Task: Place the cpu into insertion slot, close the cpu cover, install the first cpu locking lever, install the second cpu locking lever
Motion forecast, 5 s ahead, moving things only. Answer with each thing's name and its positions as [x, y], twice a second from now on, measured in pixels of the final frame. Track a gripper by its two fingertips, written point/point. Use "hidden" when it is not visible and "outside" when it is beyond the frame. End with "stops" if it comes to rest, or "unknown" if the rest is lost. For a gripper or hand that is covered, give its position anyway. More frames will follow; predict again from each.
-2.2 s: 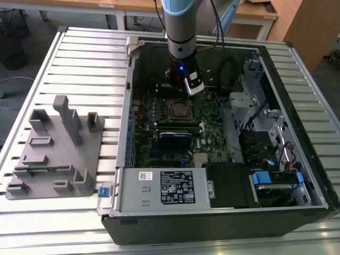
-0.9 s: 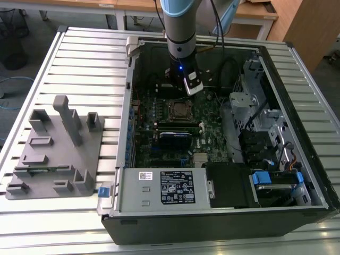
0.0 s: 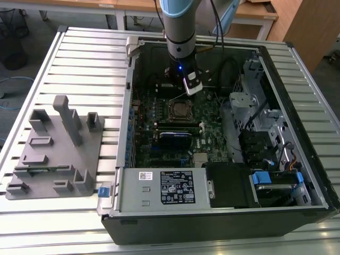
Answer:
black robot gripper: [183, 98]/[185, 98] [183, 97]/[185, 97] [183, 96]/[185, 96] [183, 95]/[185, 95] [183, 94]/[186, 94] [184, 93]/[186, 93] [185, 93]/[187, 93] [186, 93]/[188, 93] [187, 93]/[189, 93] stops

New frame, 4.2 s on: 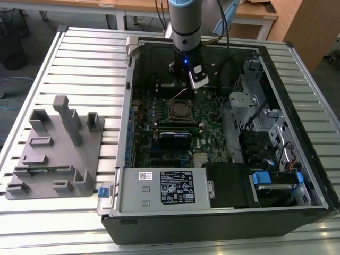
black robot gripper: [188, 93]/[190, 93] [188, 91]/[190, 91] [188, 90]/[190, 90] [188, 89]/[190, 89] [188, 87]/[190, 87] [188, 86]/[190, 86] [188, 86]/[190, 86] [188, 86]/[190, 86] [187, 87]/[189, 87] [184, 89]/[186, 89] [183, 90]/[185, 90]

